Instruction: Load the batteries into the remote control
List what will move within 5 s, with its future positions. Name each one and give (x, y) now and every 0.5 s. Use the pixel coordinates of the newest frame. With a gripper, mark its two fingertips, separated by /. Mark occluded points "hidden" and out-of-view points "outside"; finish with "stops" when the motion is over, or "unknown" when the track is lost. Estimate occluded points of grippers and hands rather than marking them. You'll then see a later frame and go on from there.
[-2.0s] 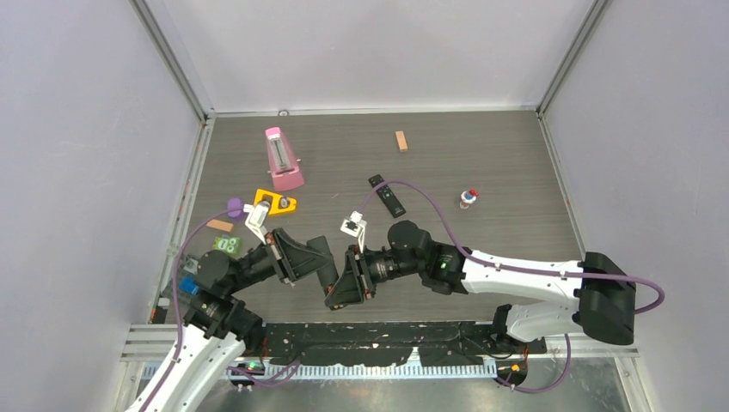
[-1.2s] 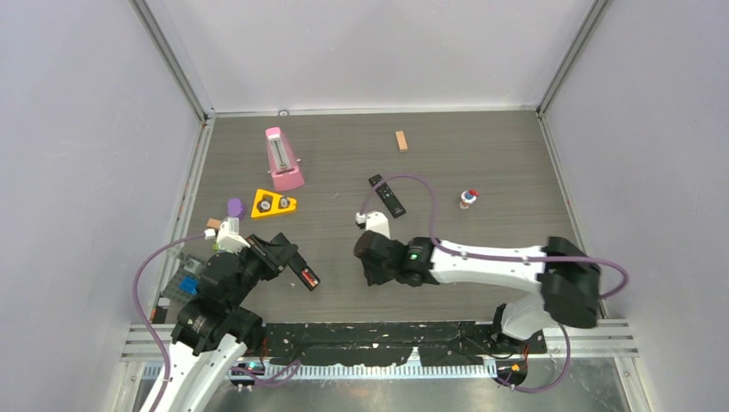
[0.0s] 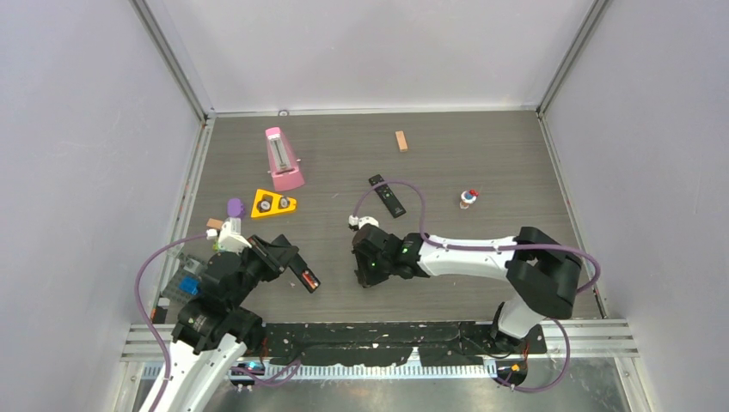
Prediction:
black remote control: (296, 264) (316, 267) (336, 258) (344, 250) (342, 254) stops
black battery cover: (363, 281) (353, 268) (359, 262) (362, 260) (363, 260) (362, 264) (359, 275) (356, 285) (351, 288) stops
robot's left gripper: (293, 248)/(295, 246) (316, 251)/(318, 250) (334, 241)/(336, 240) (339, 235)/(342, 233) (327, 247)/(339, 238) (312, 260)/(325, 246) (323, 243)/(335, 253) (339, 251)/(340, 286) (346, 270)/(337, 302) (347, 279)/(339, 299) (343, 291)/(342, 293)
robot's right gripper: (361, 281)/(361, 281) (350, 270)/(351, 270) (360, 268)/(361, 268) (361, 266)/(362, 266) (362, 266)/(362, 266) (362, 268)/(363, 268) (359, 275)/(359, 275) (360, 290)/(360, 289) (359, 293)/(359, 293) (350, 292)/(350, 292) (348, 291)/(347, 290)

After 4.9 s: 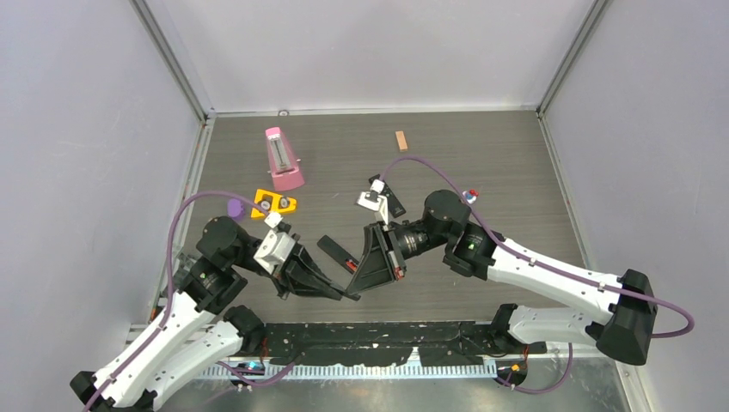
black battery cover: (347, 292) (360, 268) (356, 269) (354, 275) (352, 279) (351, 280) (350, 280) (351, 280) (351, 281) (354, 285) hidden
robot's left gripper: (343, 292)/(342, 294) (354, 264)/(354, 265) (355, 266)/(356, 266) (353, 271)/(354, 270) (353, 274)/(353, 274) (350, 276)/(351, 276) (351, 276)/(351, 276) (352, 276)/(352, 276) (351, 277)/(352, 277) (325, 256)/(343, 256) (297, 251)/(318, 240)
robot's right gripper: (348, 291)/(348, 291) (372, 267)/(381, 248) (371, 295)/(382, 258) (356, 289)/(370, 251) (355, 290)/(363, 261) (355, 290)/(359, 270) (354, 296)/(361, 266) (354, 294)/(359, 269) (354, 291)/(358, 272) (363, 301)/(370, 285) (363, 291)/(372, 279)

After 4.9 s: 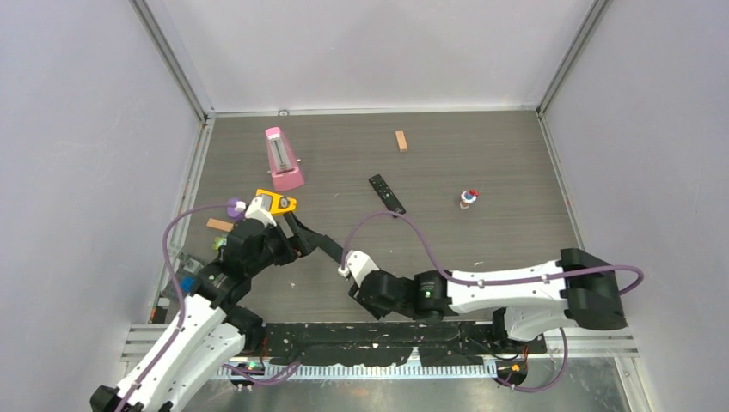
robot's left gripper: (300, 245)/(322, 236) (300, 246)/(321, 237) (301, 242)/(321, 234) (299, 241)/(319, 233) (299, 241)/(319, 233) (300, 243)/(320, 235) (300, 244)/(321, 236) (302, 246)/(323, 236) (304, 237)/(324, 228) (316, 228)/(333, 223) (321, 239)/(334, 235)
robot's right gripper: (365, 300)/(374, 287) (356, 277)/(366, 266) (357, 279)/(365, 267) (356, 277)/(365, 265) (354, 282)/(366, 264) (348, 278)/(363, 259) (350, 268)/(358, 259) (349, 267)/(355, 259) (353, 261)/(373, 252) (373, 280)/(388, 280) (364, 278)/(378, 282)

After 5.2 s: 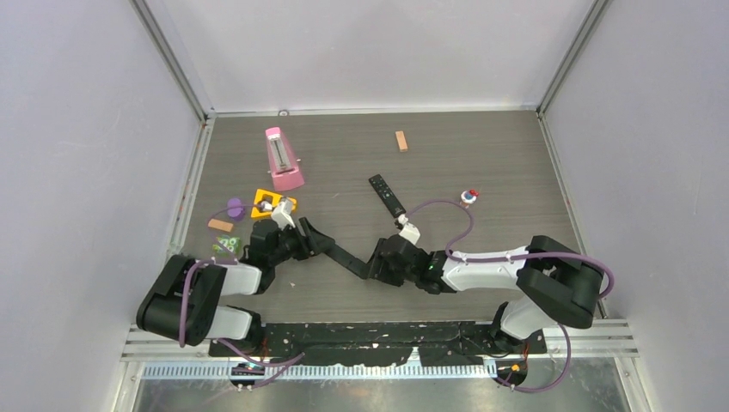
black remote control: (344, 258) (342, 259) (340, 258) (339, 258) (336, 254) (336, 255) (339, 257) (337, 256) (335, 255) (331, 253) (321, 254)
black battery cover: (358, 267) (356, 265) (354, 264) (352, 264) (350, 262) (350, 261) (353, 261) hidden hidden hidden (330, 267)
robot's left gripper: (322, 241)/(333, 238) (315, 246)/(328, 242) (312, 246)/(326, 241) (313, 246)/(326, 241) (314, 240)/(321, 237) (312, 241)/(323, 239) (301, 251)/(323, 246) (280, 246)/(309, 238) (273, 247)/(302, 238) (283, 255)/(309, 247) (305, 256)/(322, 248)
robot's right gripper: (363, 270)/(376, 274) (358, 265)/(369, 269) (364, 268)/(366, 268) (364, 268)/(365, 268) (359, 267)/(360, 268) (353, 264)/(363, 267) (367, 268)/(392, 267) (353, 270)/(373, 249) (347, 266)/(353, 256) (344, 269)/(353, 261) (325, 270)/(335, 265)

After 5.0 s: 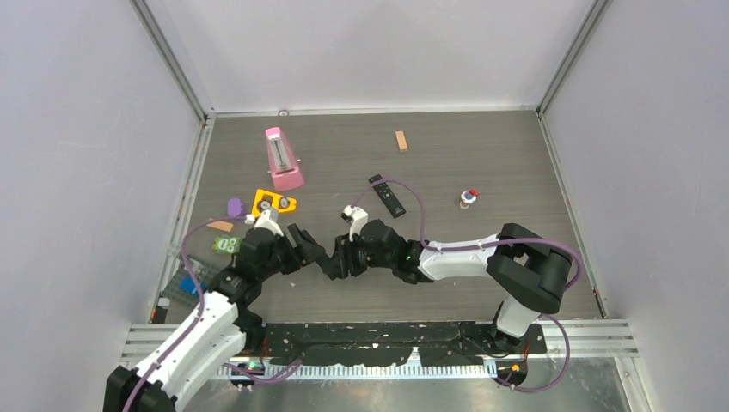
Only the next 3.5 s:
black remote control: (320, 254) (319, 253) (327, 237) (354, 224) (357, 228) (362, 223) stops
black battery cover: (330, 267) (325, 268) (333, 250) (360, 236) (363, 239) (368, 236) stops
robot's left gripper: (306, 256)/(322, 248) (317, 249)/(319, 247) (325, 223)/(328, 222) (351, 217)/(354, 216) (346, 223)/(368, 210) (355, 219)/(376, 207) (354, 218)/(375, 210) (309, 231)/(343, 228)
robot's right gripper: (325, 270)/(334, 265) (321, 269)/(336, 264) (375, 244)/(399, 245) (422, 247)/(446, 252) (427, 250)/(451, 255) (429, 251)/(454, 256) (433, 255)/(458, 259) (488, 229)/(513, 235)

